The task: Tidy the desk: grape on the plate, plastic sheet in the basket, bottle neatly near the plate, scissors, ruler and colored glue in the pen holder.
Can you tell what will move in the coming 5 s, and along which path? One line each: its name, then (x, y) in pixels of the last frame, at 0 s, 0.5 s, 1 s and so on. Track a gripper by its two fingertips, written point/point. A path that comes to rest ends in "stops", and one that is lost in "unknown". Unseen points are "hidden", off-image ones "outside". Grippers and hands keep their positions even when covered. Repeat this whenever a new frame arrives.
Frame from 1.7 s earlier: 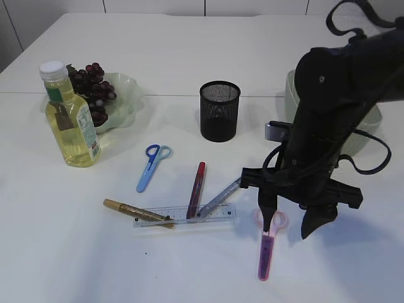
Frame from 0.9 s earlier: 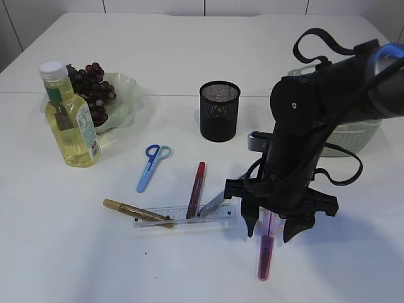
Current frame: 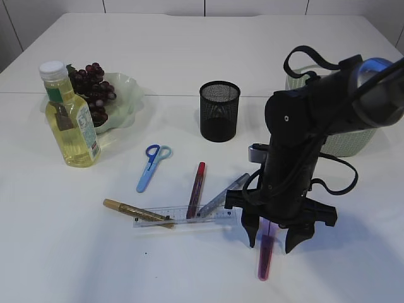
robot's right gripper: (252, 245)/(284, 250) (254, 245)/(286, 249) (255, 249)/(287, 254) (255, 249)/(287, 254) (256, 250)/(288, 254) (256, 250)/(288, 254) (255, 250)/(287, 254) (255, 250)/(287, 255) (259, 251)/(280, 254) (261, 251)/(277, 253) (263, 251)/(276, 252)

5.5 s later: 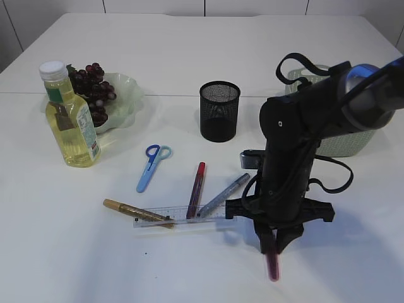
pink scissors: (270, 243) (275, 240) (273, 230) (265, 187) (251, 133) (232, 86) (222, 56) (215, 37) (215, 50) (216, 59) (215, 64)
robot's right gripper: (265, 251)/(277, 251) (271, 251)/(284, 249) (271, 242)/(283, 240) (261, 193)/(272, 191) (247, 147)/(258, 145) (225, 83)/(236, 81) (217, 55)/(227, 53) (212, 48)/(221, 46) (214, 60)/(222, 58) (211, 68)/(220, 66) (211, 70)/(221, 68)

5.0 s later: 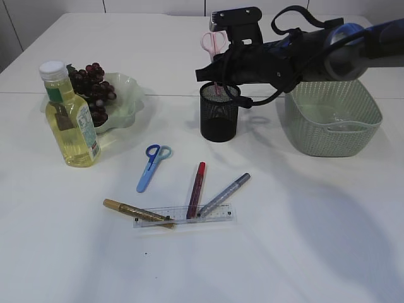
pink scissors: (215, 64) (216, 79) (217, 94) (217, 106) stops
robot's left gripper: outside outside outside outside outside outside outside (72, 57)/(97, 68) (105, 109)/(129, 116) (137, 121)/(159, 126) (142, 144)/(163, 148)
robot's right gripper: (211, 70)/(221, 68) (212, 72)/(222, 69) (226, 59)/(238, 57) (265, 78)/(279, 77) (249, 58)/(265, 60) (257, 31)/(277, 34) (324, 65)/(344, 68) (363, 100)/(384, 101) (344, 108)/(364, 112) stops

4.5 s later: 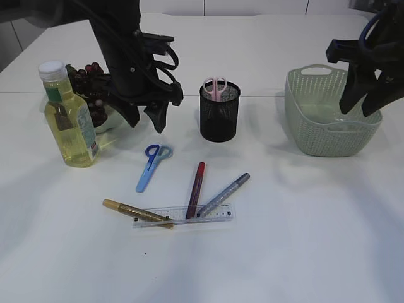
robot's left gripper: (138, 122)/(160, 126) (141, 144)/(162, 149) (138, 148)/(159, 151) (140, 161)/(159, 164) (141, 163)/(160, 166) (143, 169)/(161, 172) (143, 169)/(161, 172) stops

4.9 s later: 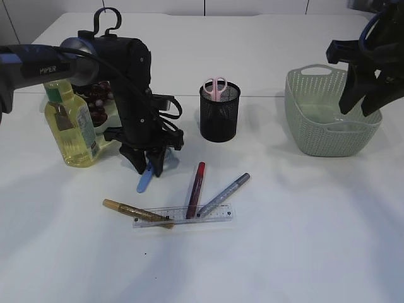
blue scissors: (152, 166) (152, 166) (153, 167) (153, 166) (156, 161) (163, 149) (170, 128) (176, 100) (184, 71) (222, 43) (232, 43)
robot's left gripper: (146, 170)/(160, 172) (146, 170)/(157, 172) (147, 170)/(155, 172) (142, 168)/(150, 170) (149, 169)/(156, 171) (159, 160)/(167, 162) (159, 134)/(168, 135) (164, 118)/(172, 120) (179, 76)/(187, 77) (223, 44)/(232, 45) (231, 53)/(239, 53)
robot's right gripper: (343, 109)/(363, 111) (343, 109)/(363, 111) (343, 109)/(363, 111) (343, 109)/(363, 111) (343, 109)/(363, 111) (343, 109)/(362, 111) (343, 109)/(362, 111) (343, 109)/(362, 111) (345, 109)/(365, 111) (350, 108)/(370, 110) (352, 108)/(372, 109)

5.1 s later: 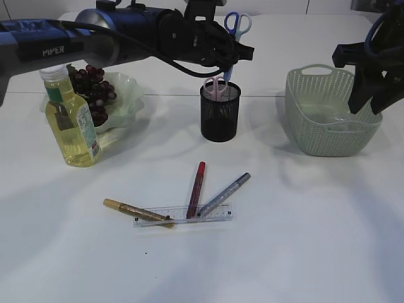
blue scissors: (233, 44) (233, 52) (232, 60) (231, 63) (226, 84) (221, 106) stops
robot's left gripper: (231, 52)/(239, 53) (231, 60)/(238, 61) (230, 65)/(238, 66) (229, 70)/(237, 72) (228, 70)/(237, 72) (228, 70)/(237, 72) (220, 62)/(230, 65) (186, 67)/(199, 72) (165, 100)/(178, 109) (183, 110)/(198, 121) (147, 142)/(160, 156)
robot's right gripper: (352, 108)/(372, 109) (353, 107)/(372, 108) (353, 107)/(373, 107) (353, 107)/(373, 107) (353, 107)/(373, 107) (353, 107)/(373, 107) (352, 106)/(372, 107) (353, 107)/(373, 108) (349, 108)/(369, 109) (353, 137)/(373, 139) (367, 130)/(388, 131)

